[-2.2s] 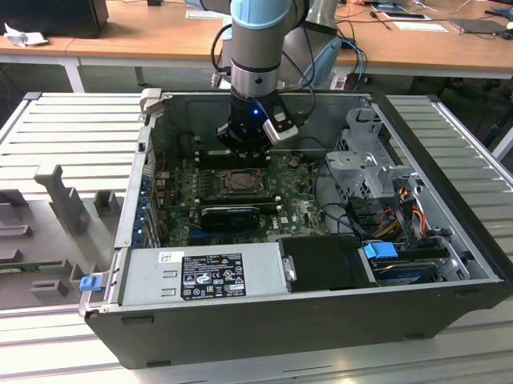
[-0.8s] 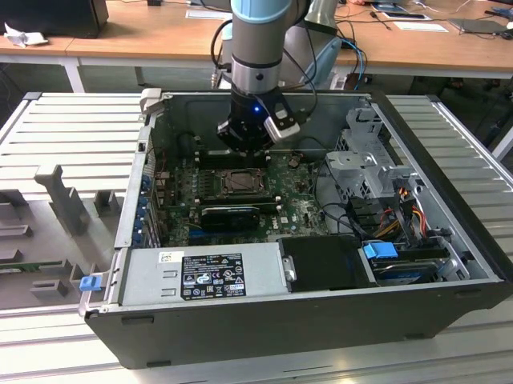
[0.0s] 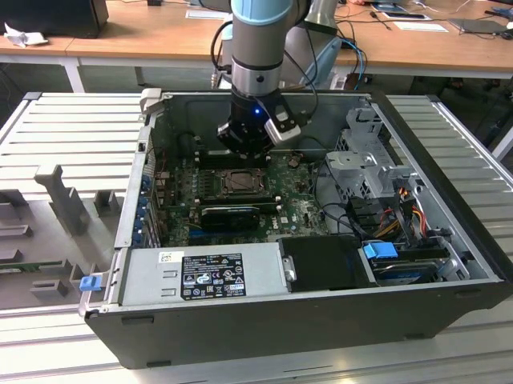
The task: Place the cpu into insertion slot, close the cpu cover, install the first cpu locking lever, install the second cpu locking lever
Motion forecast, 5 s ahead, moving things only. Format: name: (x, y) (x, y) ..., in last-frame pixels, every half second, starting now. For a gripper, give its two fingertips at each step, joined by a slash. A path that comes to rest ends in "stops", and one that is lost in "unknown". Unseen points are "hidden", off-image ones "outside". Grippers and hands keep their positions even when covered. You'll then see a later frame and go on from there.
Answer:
gripper: (249, 167)/(249, 167) (250, 169)/(249, 169) (250, 167)/(250, 167) (250, 164)/(250, 164) (251, 167)/(250, 167) (251, 168)/(251, 168) (252, 169)/(251, 169) (252, 177)/(252, 177) (253, 180)/(252, 180) (253, 184)/(253, 184) (253, 185)/(253, 185)

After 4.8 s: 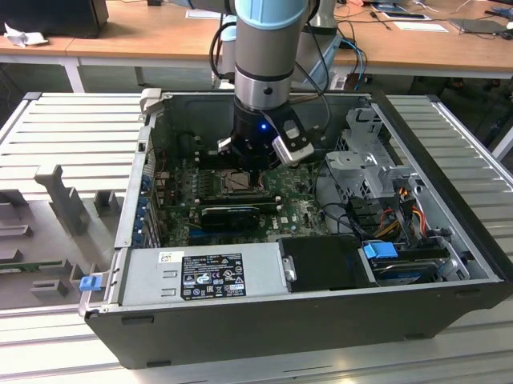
gripper: (253, 185)/(253, 185) (254, 186)/(253, 186) (253, 187)/(252, 187) (247, 185)/(247, 185) (241, 185)/(241, 185) (239, 185)/(239, 186) (238, 186)/(238, 186) (234, 187)/(234, 187) (232, 188)/(232, 188) (229, 193)/(229, 193) (228, 192)/(228, 192)

